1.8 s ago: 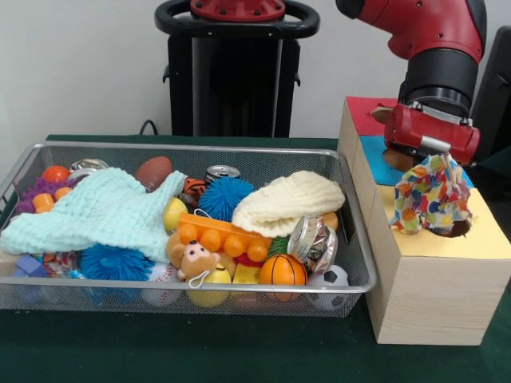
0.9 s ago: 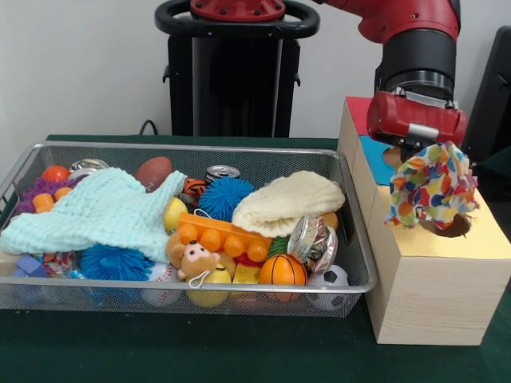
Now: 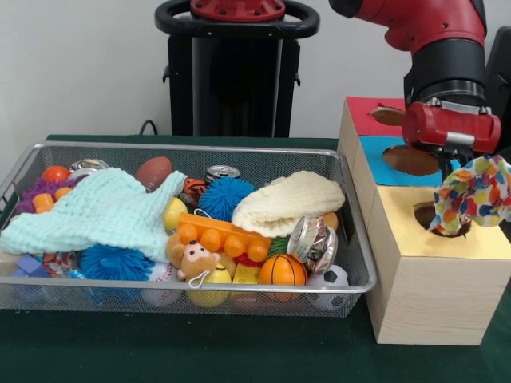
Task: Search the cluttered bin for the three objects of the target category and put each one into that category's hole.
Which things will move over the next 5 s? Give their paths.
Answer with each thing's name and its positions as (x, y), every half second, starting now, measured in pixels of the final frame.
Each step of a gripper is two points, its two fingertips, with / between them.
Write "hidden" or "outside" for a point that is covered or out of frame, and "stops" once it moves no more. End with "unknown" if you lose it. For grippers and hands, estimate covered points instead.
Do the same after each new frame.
crumpled polka-dot paper: (475, 194) (469, 204) (460, 207) (453, 211) (452, 213) (454, 216) (456, 218) (454, 219) (450, 222) (427, 227) (422, 224)
gripper: (454, 206)/(454, 206) (445, 214)/(445, 214) (440, 219)/(440, 219) (436, 224)/(436, 224) (435, 224)/(435, 224) (448, 225)/(427, 222) (448, 226)/(427, 222) (451, 219)/(427, 216) (475, 196)/(442, 192) (496, 180)/(462, 178) (507, 174)/(473, 172)

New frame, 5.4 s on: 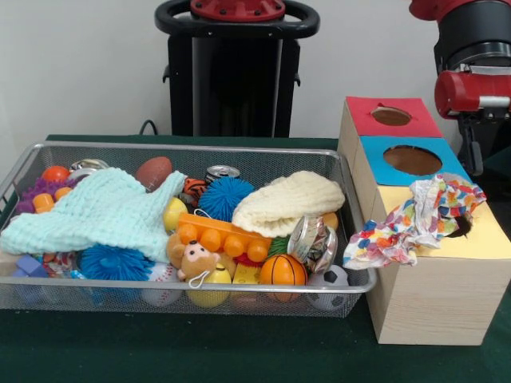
gripper: outside/(478, 170) outside/(492, 152) outside (493, 146)/(493, 146) (439, 162)/(439, 162) (418, 149)/(418, 149) (417, 138)/(417, 138) (466, 149)/(466, 149) (484, 165)/(484, 165) (468, 181)/(468, 181) (450, 181)/(450, 181)

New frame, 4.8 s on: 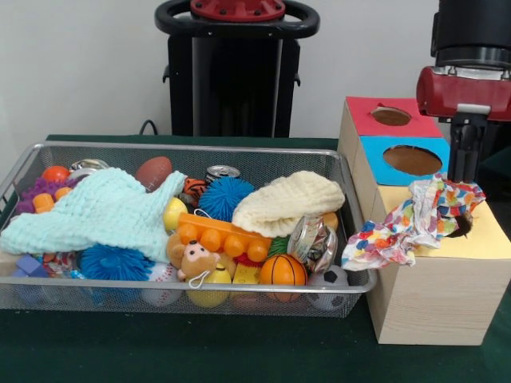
crumpled polka-dot paper: (418, 221) (414, 224) (419, 210) (418, 210) (428, 210) (435, 207) (433, 201) (431, 201) (433, 206) (425, 224) (422, 229)
gripper: (454, 180)/(454, 180) (431, 192)/(431, 192) (416, 208)/(416, 208) (417, 208)/(417, 208) (428, 218)/(428, 218) (435, 229)/(435, 229) (433, 251)/(433, 251) (439, 257)/(439, 257) (428, 251)/(428, 251) (431, 204)/(431, 204) (469, 155)/(469, 155)

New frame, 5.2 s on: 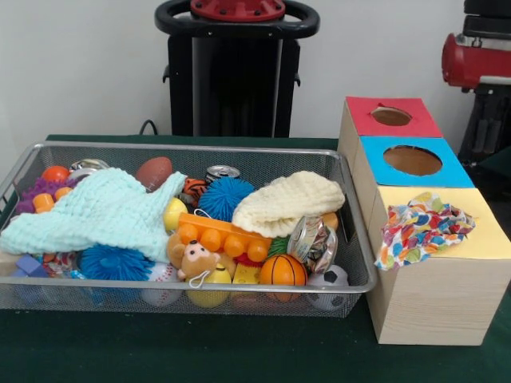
gripper: (474, 151)/(474, 151) (493, 138)/(493, 138) (502, 135)/(502, 135) (478, 158)/(478, 158) (416, 198)/(416, 198) (393, 216)/(393, 216) (398, 223)/(398, 223) (410, 238)/(410, 238) (407, 253)/(407, 253) (404, 256)/(404, 256) (399, 256)/(399, 256)

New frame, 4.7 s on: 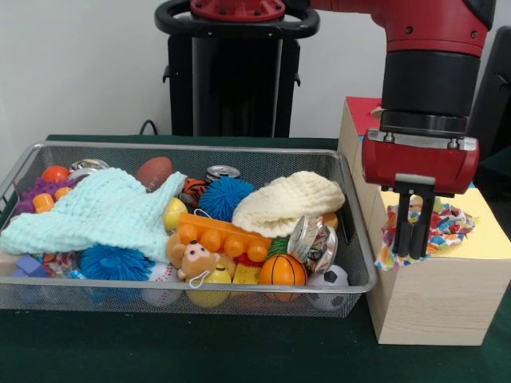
crumpled polka-dot paper: (422, 229) (421, 230) (417, 231) (419, 230) (421, 227) (416, 225) (418, 223) (425, 220) (423, 221) (418, 223) (413, 223)
gripper: (402, 255)/(402, 255) (396, 257)/(396, 257) (383, 260)/(383, 260) (366, 262)/(366, 262) (360, 253)/(360, 253) (362, 237)/(362, 237) (371, 216)/(371, 216) (381, 210)/(381, 210) (382, 211)/(382, 211) (401, 200)/(401, 200) (443, 167)/(443, 167)

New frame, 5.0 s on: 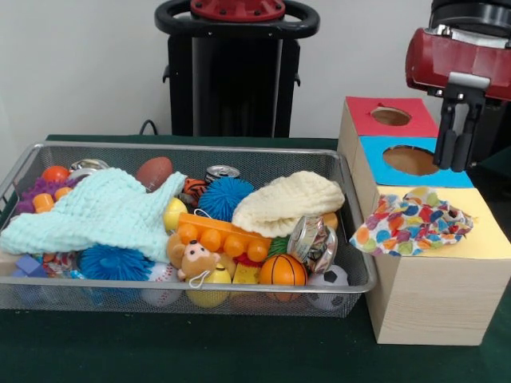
crumpled polka-dot paper: (413, 223) (413, 223) (413, 223) (413, 223) (413, 223) (413, 223) (413, 223) (413, 223) (413, 223) (410, 224) (405, 215)
gripper: (443, 166)/(443, 166) (421, 168)/(421, 168) (389, 178)/(389, 178) (372, 206)/(372, 206) (370, 225)/(370, 225) (373, 229)/(373, 229) (386, 234)/(386, 234) (393, 237)/(393, 237) (406, 246)/(406, 246) (406, 248)/(406, 248) (394, 235)/(394, 235)

